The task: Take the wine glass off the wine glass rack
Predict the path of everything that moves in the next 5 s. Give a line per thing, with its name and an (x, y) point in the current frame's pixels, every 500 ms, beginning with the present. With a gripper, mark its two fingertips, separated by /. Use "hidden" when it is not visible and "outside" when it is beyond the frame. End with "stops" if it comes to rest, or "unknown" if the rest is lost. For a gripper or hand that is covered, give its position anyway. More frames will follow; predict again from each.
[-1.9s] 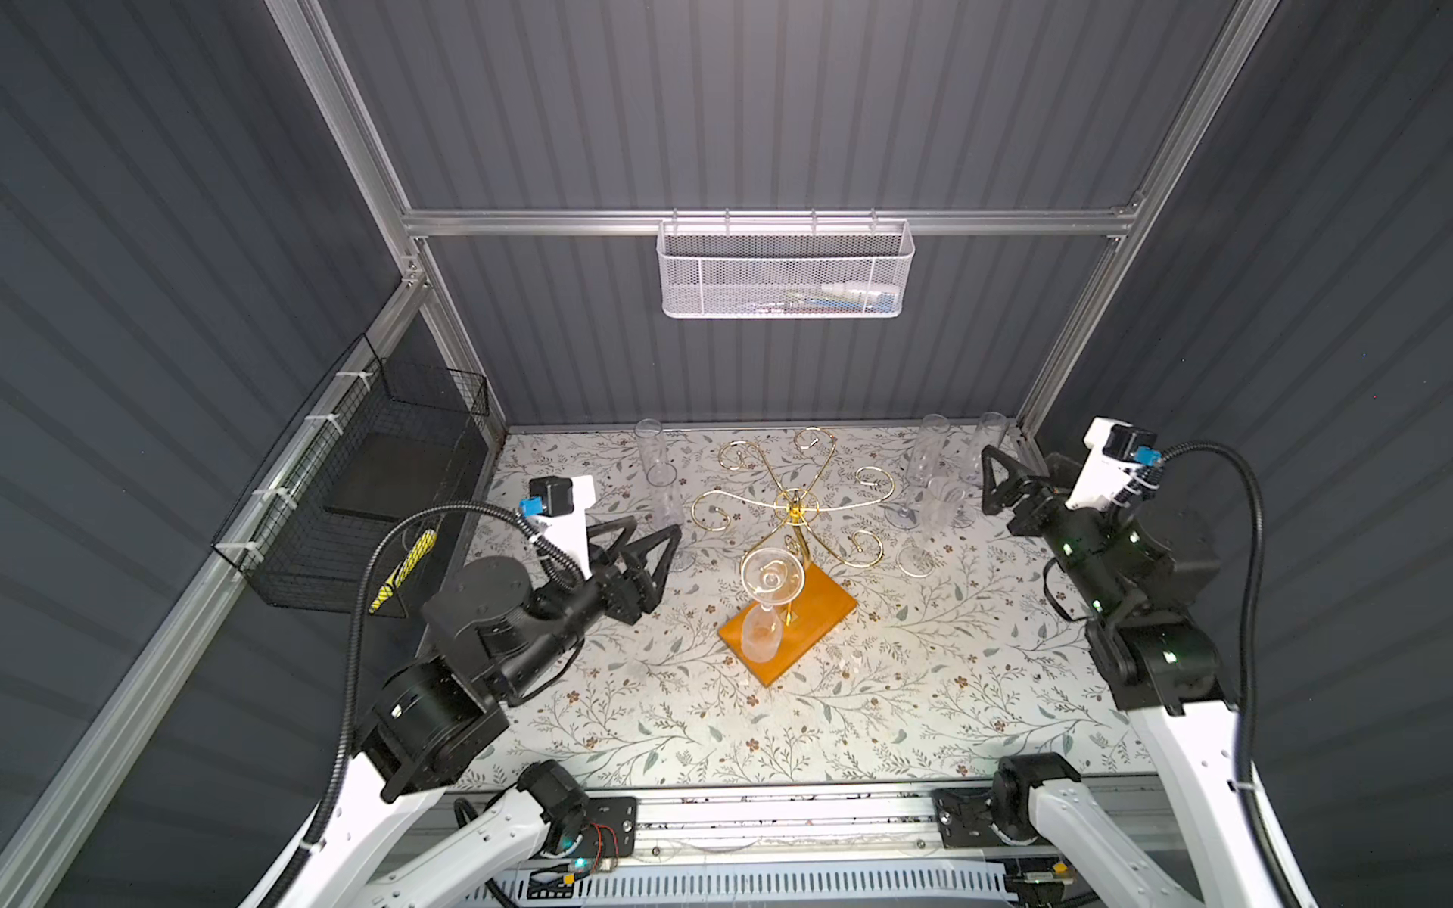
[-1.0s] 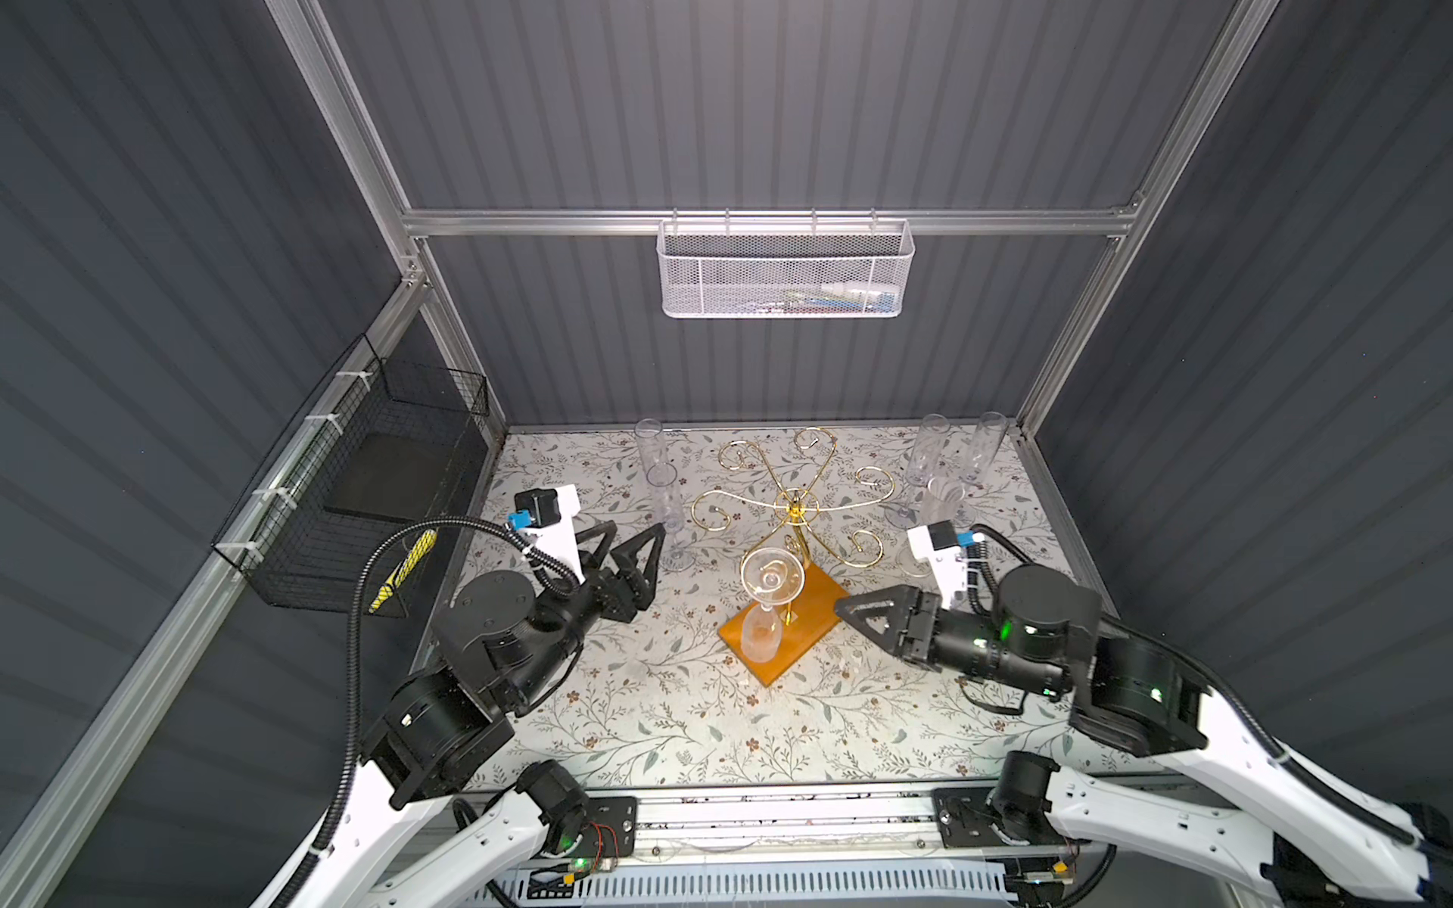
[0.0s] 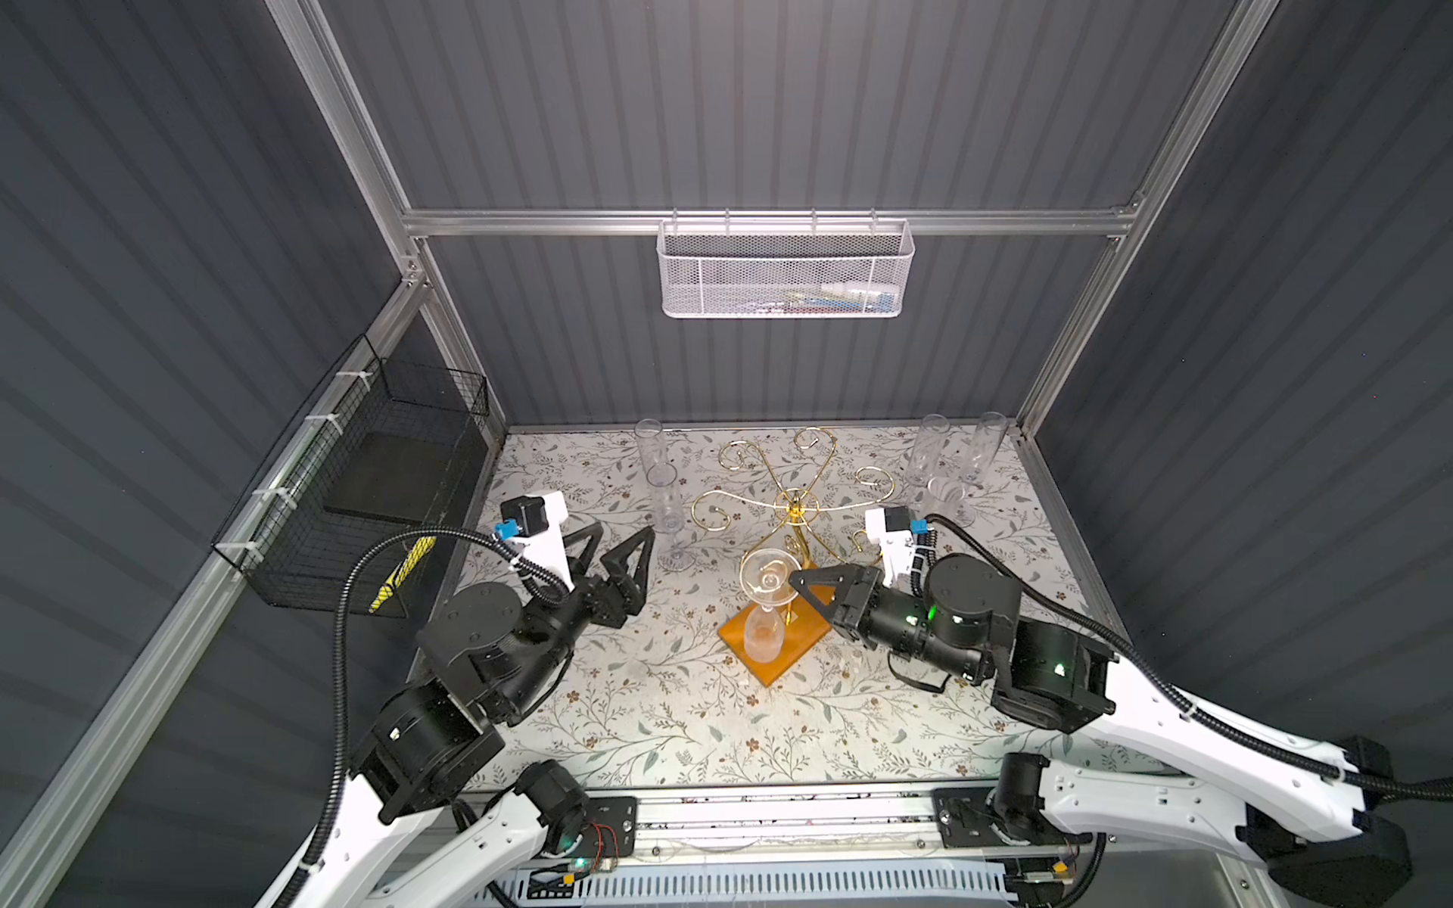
clear wine glass: (767, 606) (761, 597) (758, 597) (749, 579) (781, 573) (803, 600) (785, 631) (703, 623) (658, 493) (683, 401) (736, 376)
robot's left gripper: (605, 527)/(654, 532) (599, 528)/(648, 534) (589, 530)/(639, 536) (584, 532)/(635, 537) (581, 534)/(633, 539) (583, 531)/(635, 537) (585, 511)/(635, 515) (560, 498)/(605, 496) (509, 485)/(536, 474) (628, 440)/(654, 429) (729, 405)/(747, 390)
robot's right gripper: (793, 572)/(796, 576) (791, 573)/(792, 574) (788, 572)/(789, 573) (777, 552)/(778, 553) (805, 543)/(806, 544) (839, 577)/(840, 578) (828, 610)/(829, 611) (735, 610)/(735, 609) (694, 503)/(695, 501) (735, 451)/(735, 449) (799, 471)/(799, 468)

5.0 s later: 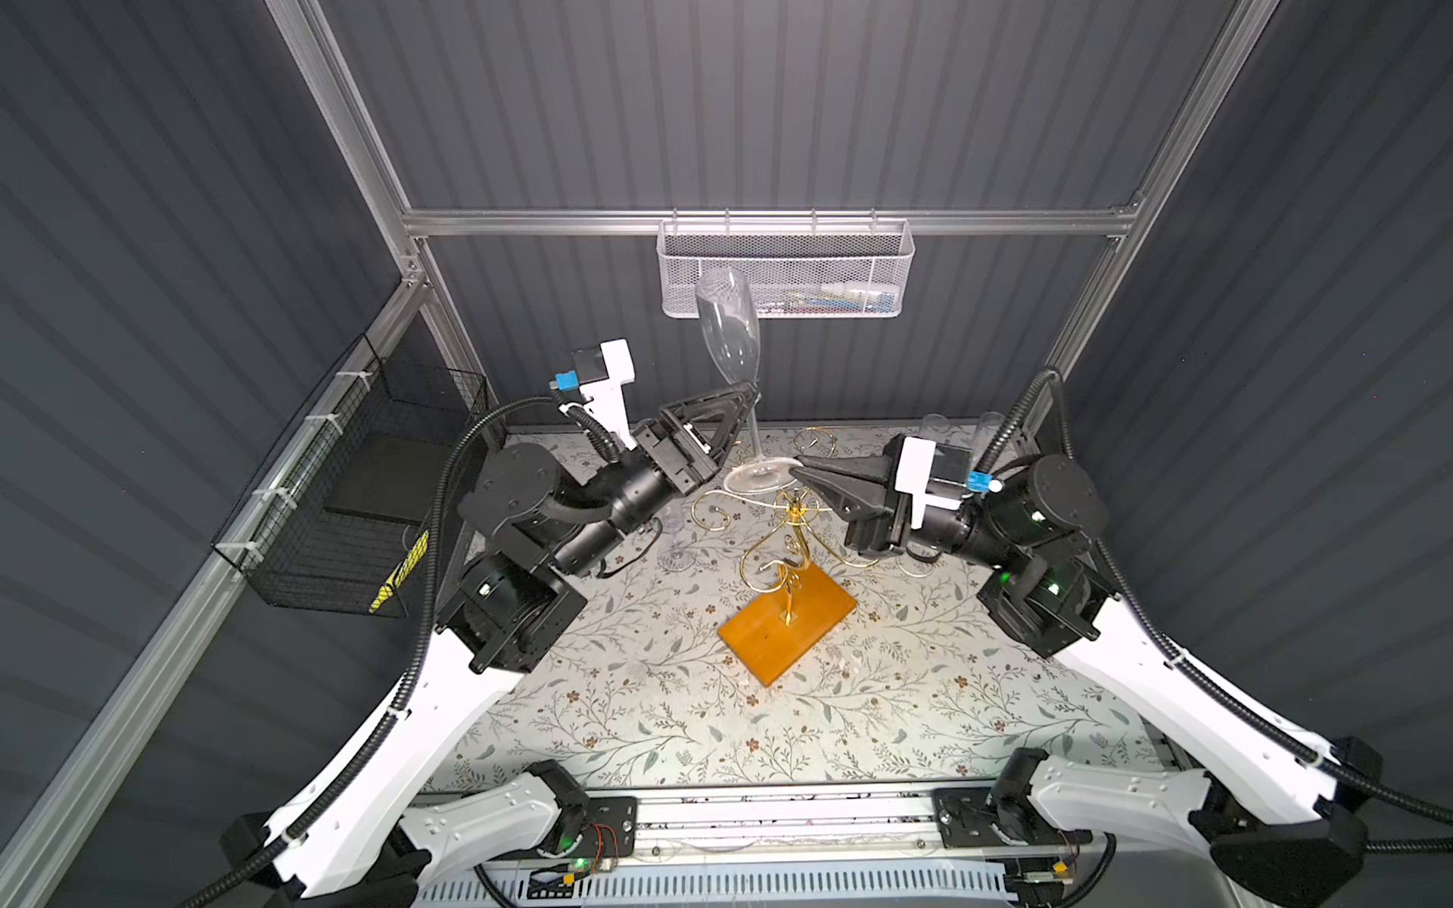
clear wine glass: (740, 375) (774, 368) (774, 384) (761, 374) (731, 339) (788, 352) (797, 356) (810, 363) (812, 364) (813, 365) (913, 359)
robot's left gripper: (735, 404)/(752, 389) (797, 427)/(802, 418) (813, 433)/(815, 431) (807, 432)/(809, 431) (752, 387)/(759, 392) (774, 388)/(781, 394) (778, 392)/(785, 400) (784, 399)/(790, 407) (784, 402)/(790, 410) (760, 386)/(798, 435) (676, 405)/(728, 459)
robot's right gripper: (802, 473)/(803, 470) (838, 495)/(839, 492) (834, 511)/(834, 508) (828, 540)/(861, 454) (866, 389)/(925, 309) (824, 368)/(863, 311) (812, 355)/(845, 310) (790, 348)/(822, 313) (806, 335)/(828, 308) (809, 337)/(832, 308) (907, 333)/(946, 299)

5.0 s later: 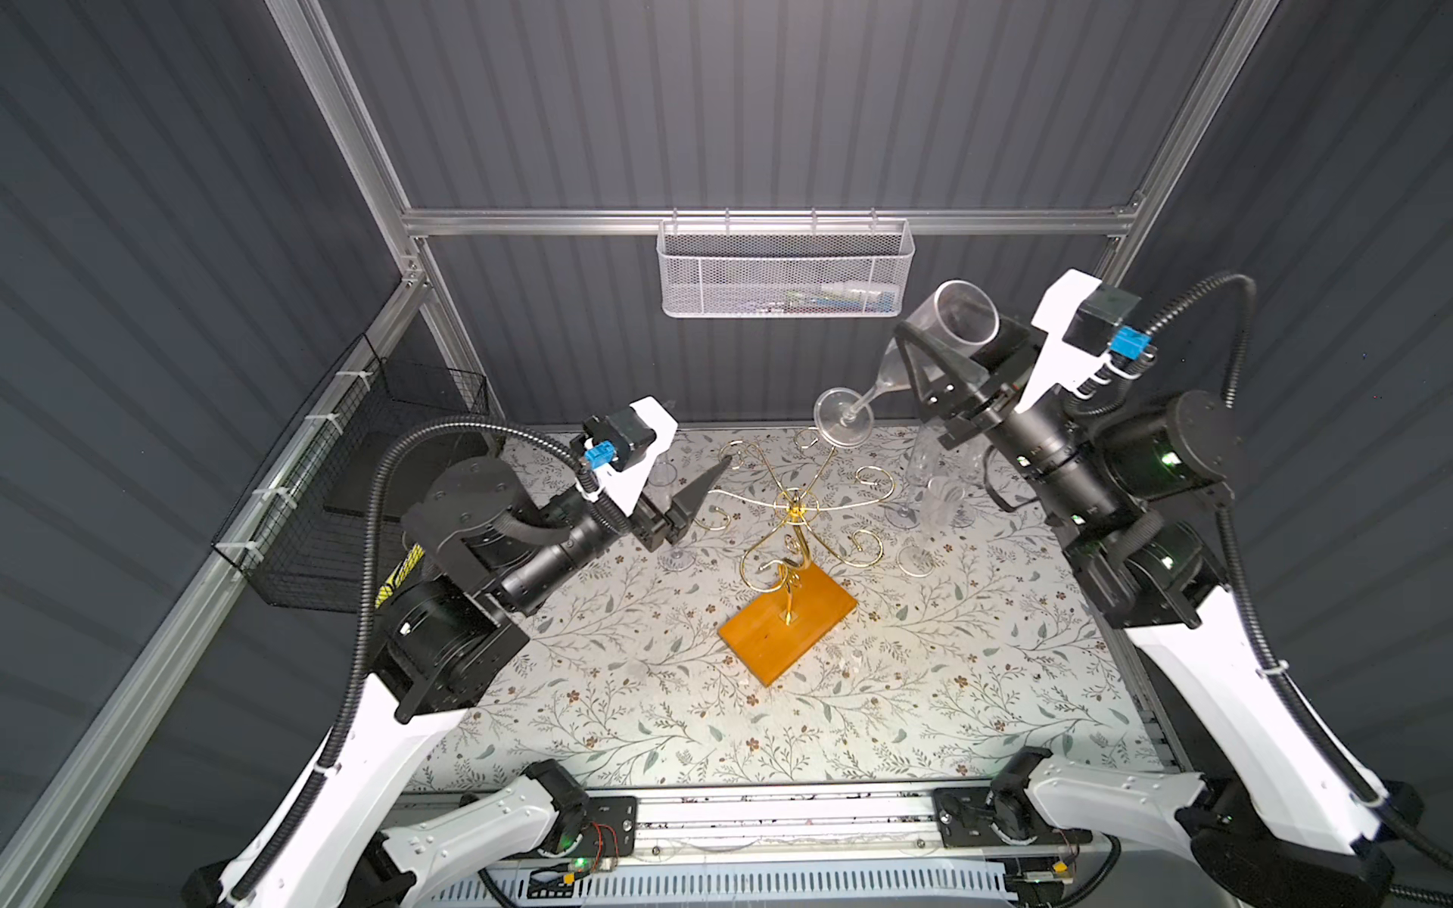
clear wine glass: (913, 359) (998, 451) (975, 517) (938, 527) (907, 523) (891, 517) stops
robot's left gripper: (676, 405)/(728, 459) (653, 419)/(708, 469) (664, 431)/(717, 478) (668, 444)/(719, 487) (668, 446)/(719, 488) (666, 448)/(717, 490) (667, 454)/(718, 496) (664, 454)/(716, 496) (646, 457)/(704, 497) (584, 540)/(648, 550) (537, 600)/(596, 589)
robot's right gripper: (907, 333)/(945, 298) (1006, 421)/(1058, 396) (936, 504)/(976, 487) (901, 530)/(933, 518) (879, 518)/(909, 508) (869, 501)/(898, 492) (865, 496)/(893, 487) (856, 496)/(904, 482) (872, 480)/(928, 462) (948, 518)/(1014, 511) (962, 552)/(1018, 559)

